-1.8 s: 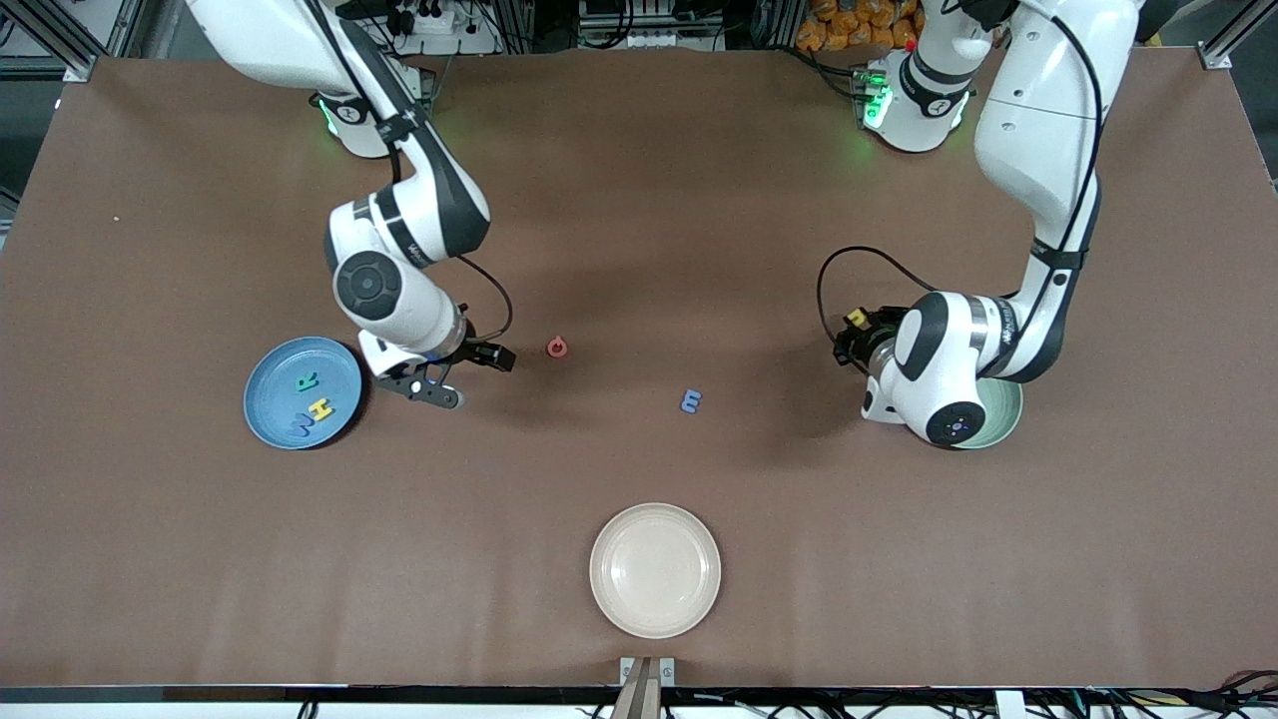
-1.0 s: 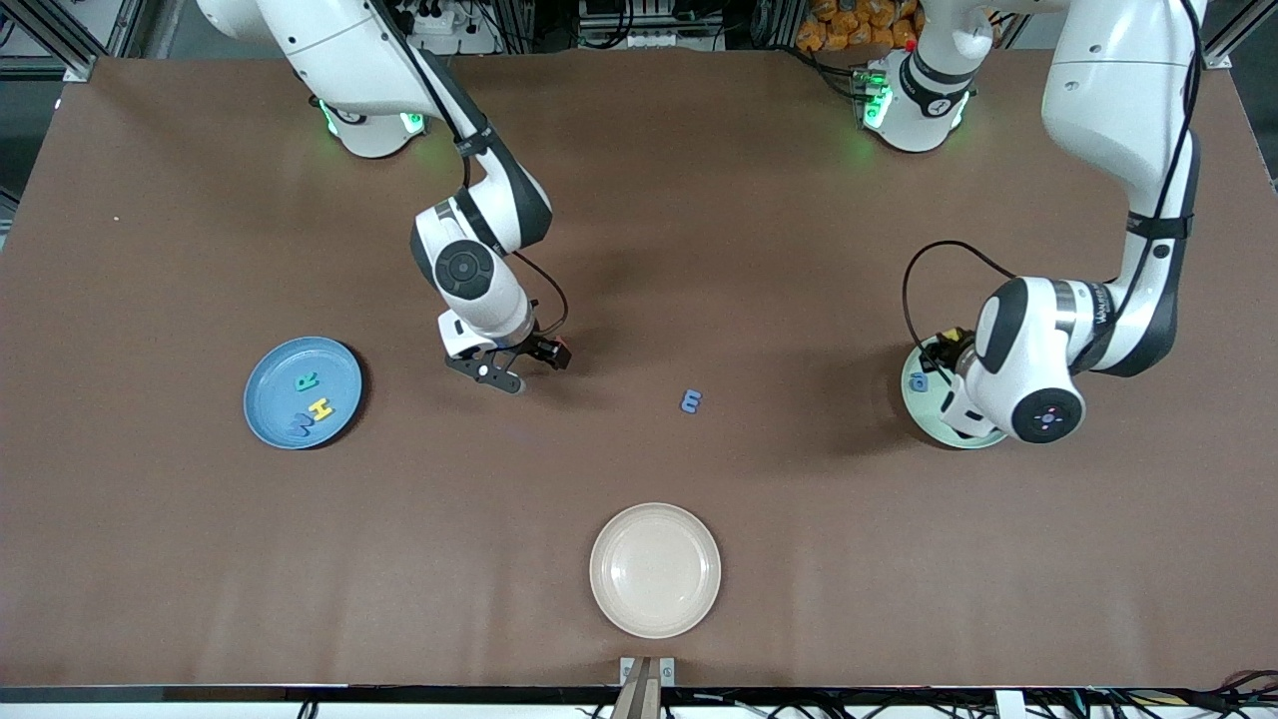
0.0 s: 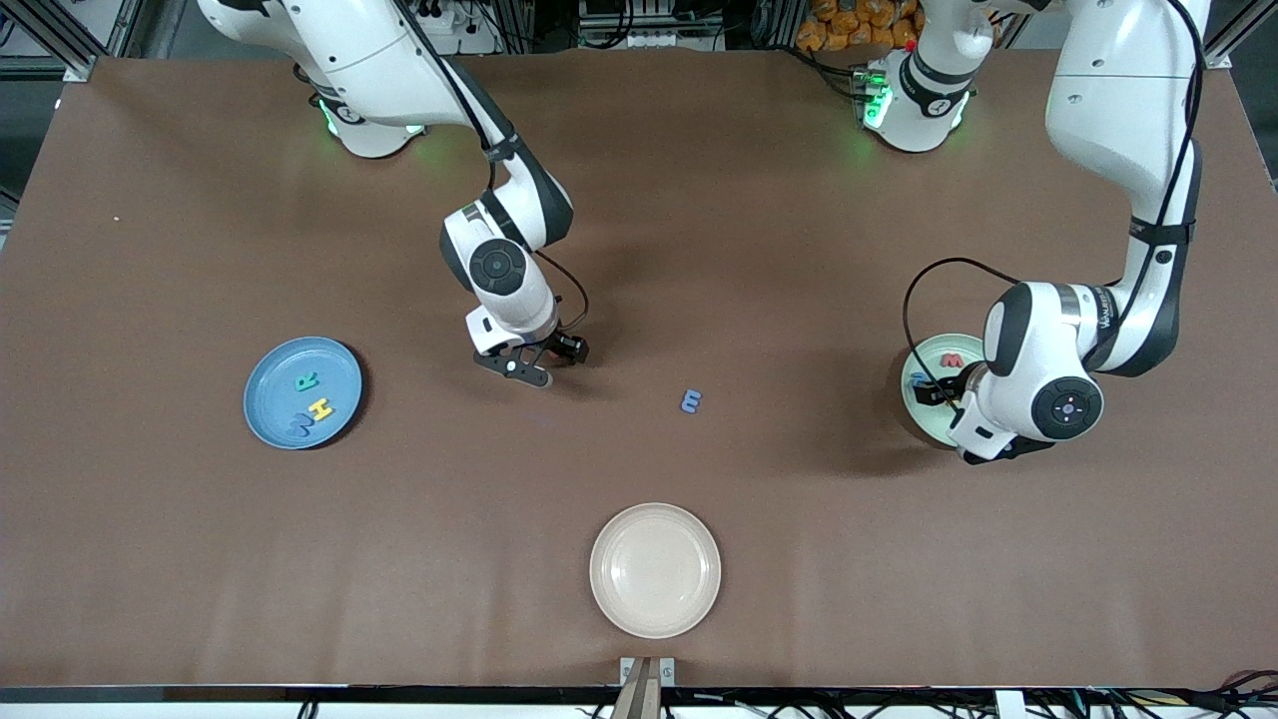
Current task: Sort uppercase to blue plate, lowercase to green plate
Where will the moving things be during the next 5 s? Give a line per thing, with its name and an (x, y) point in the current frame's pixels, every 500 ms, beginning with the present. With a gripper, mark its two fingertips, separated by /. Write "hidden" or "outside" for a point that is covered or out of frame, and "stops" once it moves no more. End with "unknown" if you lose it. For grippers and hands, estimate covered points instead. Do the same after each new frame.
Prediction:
robot's left gripper: (928, 387)/(981, 373) (837, 383)/(881, 356) (781, 428)/(824, 402) (698, 413)/(734, 391) (687, 402)/(718, 381) (683, 420)/(713, 397) (681, 411)/(711, 386) (680, 419)/(705, 393) stops
robot's right gripper: (533, 344)/(573, 358) (550, 350)/(568, 356) (520, 369)/(538, 375) (361, 412)/(381, 416) (270, 406)/(291, 408) (245, 386)/(287, 389) (198, 389)/(260, 392) (166, 337)/(232, 336) (77, 289)/(159, 286) (44, 267)/(131, 264) (17, 265)/(107, 264)

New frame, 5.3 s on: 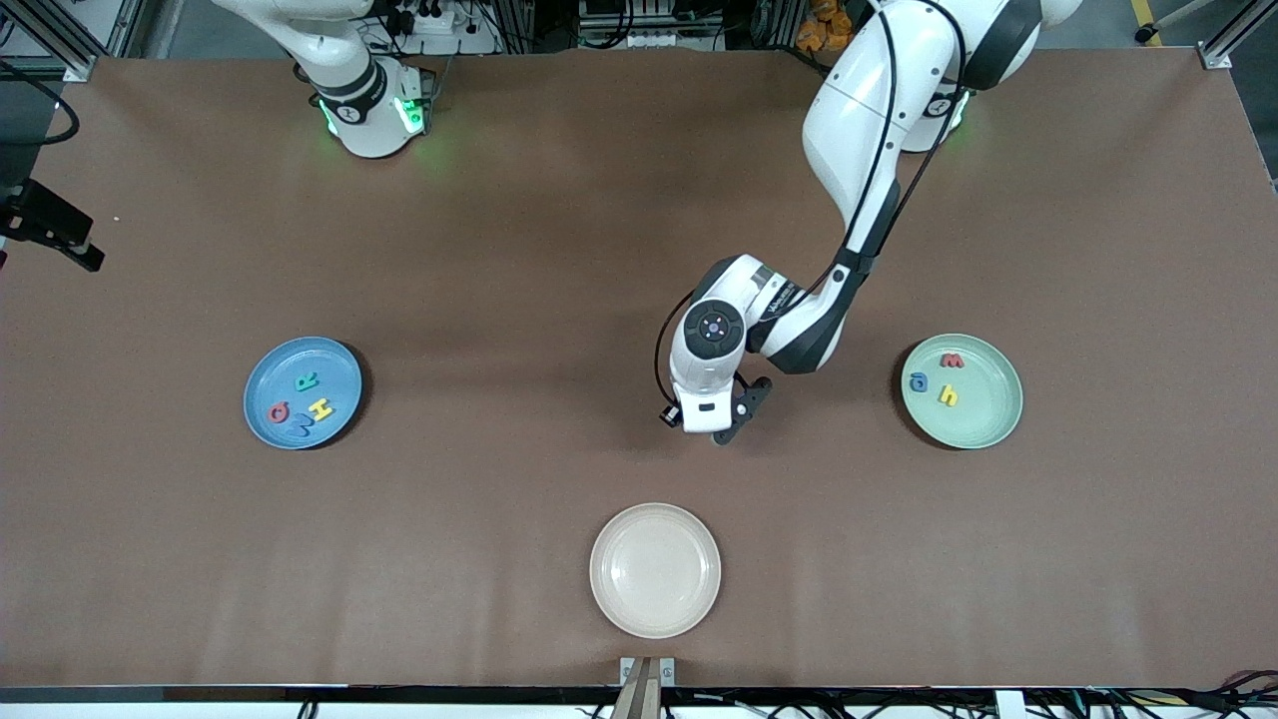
robot's left gripper: (680, 414)/(696, 394) (681, 413)/(695, 396) (703, 420)/(719, 404) (757, 417)/(775, 403) (833, 393)/(852, 381) (920, 371)/(942, 362) (984, 375)/(1007, 369) (974, 381)/(1010, 372) (981, 388)/(1035, 372) (1047, 369)/(1102, 345) (1157, 309)/(1225, 282)
robot's right gripper: (8, 265)/(99, 265) (8, 267)/(98, 267) (9, 269)/(99, 269) (12, 272)/(101, 272) (25, 281)/(112, 281) (37, 289)/(122, 289) stops

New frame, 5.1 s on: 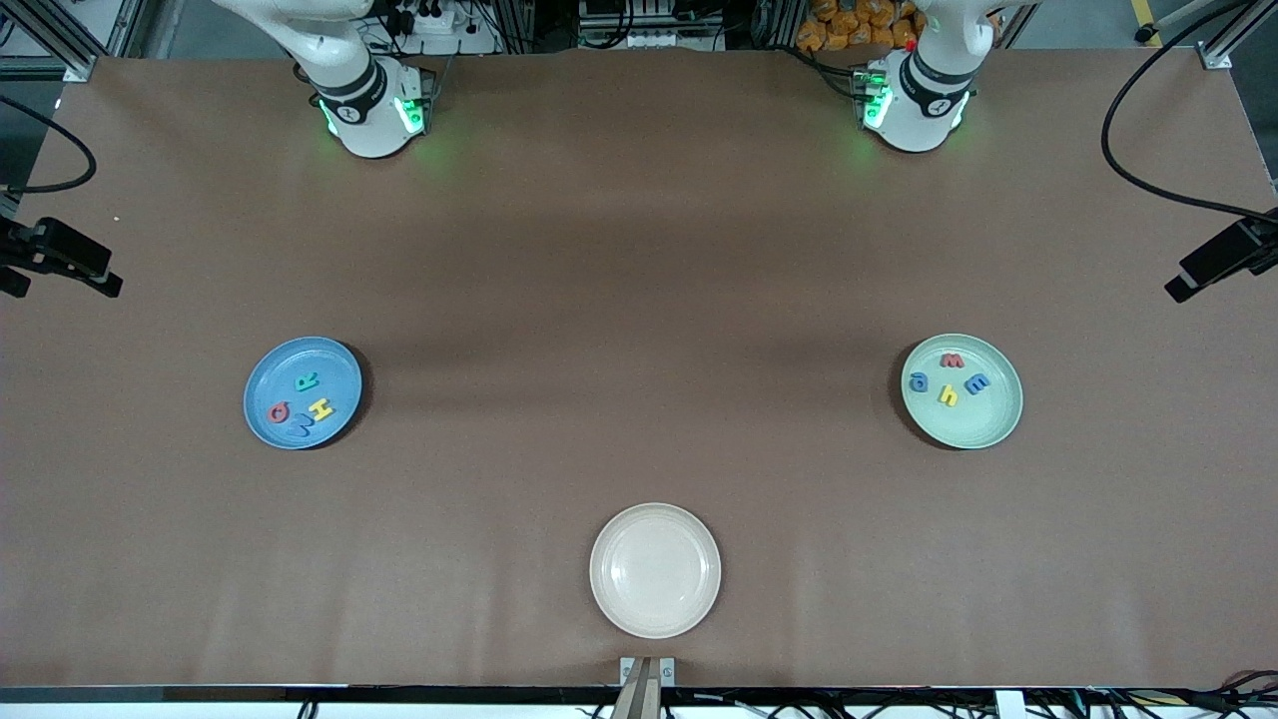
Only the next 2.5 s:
robot's left gripper: (1172, 298)/(1242, 271) (1140, 284)/(1217, 263) (1095, 273)/(1184, 272) (1055, 285)/(1144, 290) (1021, 293)/(1108, 302) (1035, 291)/(1123, 298)

